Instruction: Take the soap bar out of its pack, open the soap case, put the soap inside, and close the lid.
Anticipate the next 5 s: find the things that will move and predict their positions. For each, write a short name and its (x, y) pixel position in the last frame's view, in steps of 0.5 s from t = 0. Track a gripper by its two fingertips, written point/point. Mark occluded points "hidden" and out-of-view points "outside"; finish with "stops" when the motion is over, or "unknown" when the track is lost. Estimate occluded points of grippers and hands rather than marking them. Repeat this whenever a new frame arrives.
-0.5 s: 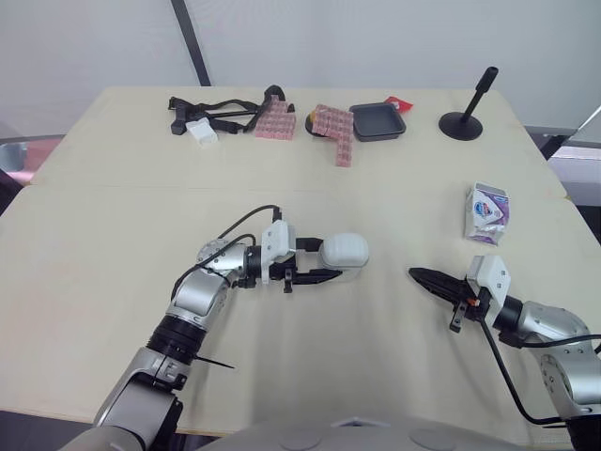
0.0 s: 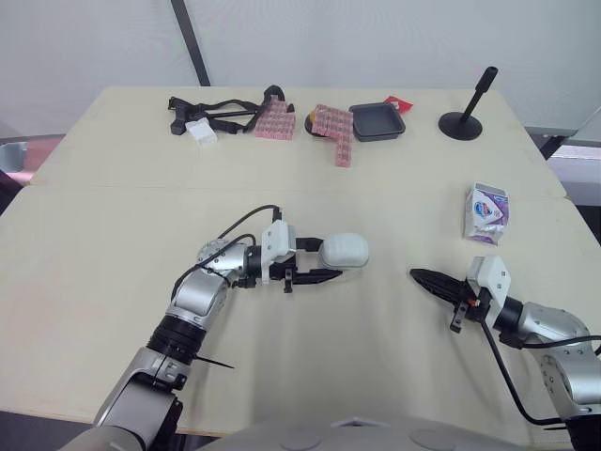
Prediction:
right gripper: (409, 273)/(410, 271) (397, 267)/(398, 265) (385, 262)/(386, 259) (373, 256)/(374, 253) (370, 254)/(371, 251) (368, 253)/(369, 250) (363, 242)/(364, 239) (356, 229)/(357, 225) (348, 233)/(349, 230) (346, 237)/(347, 234) (339, 242)/(341, 240)

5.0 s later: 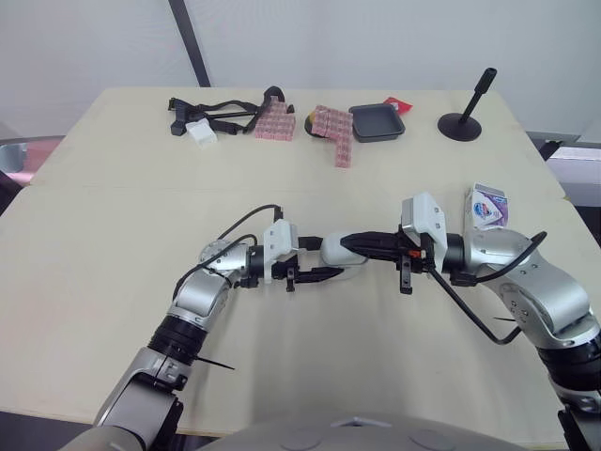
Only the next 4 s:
white soap case: (344, 256) (343, 255) (342, 255) (340, 255) (331, 266) (324, 286) (325, 287) (322, 285) (320, 287)
left gripper: (345, 271)/(343, 244) (344, 270)/(342, 244) (343, 269)/(341, 244) (340, 268)/(338, 244) (332, 274)/(329, 259) (328, 284)/(325, 279) (332, 287)/(329, 283) (317, 277)/(309, 264) (293, 257)/(279, 232)
right gripper: (339, 242)/(341, 240) (353, 261)/(357, 240) (366, 279)/(373, 241) (376, 292)/(383, 243) (377, 294)/(384, 246) (377, 295)/(383, 247) (376, 297)/(383, 249) (376, 293)/(384, 247) (377, 288)/(387, 243)

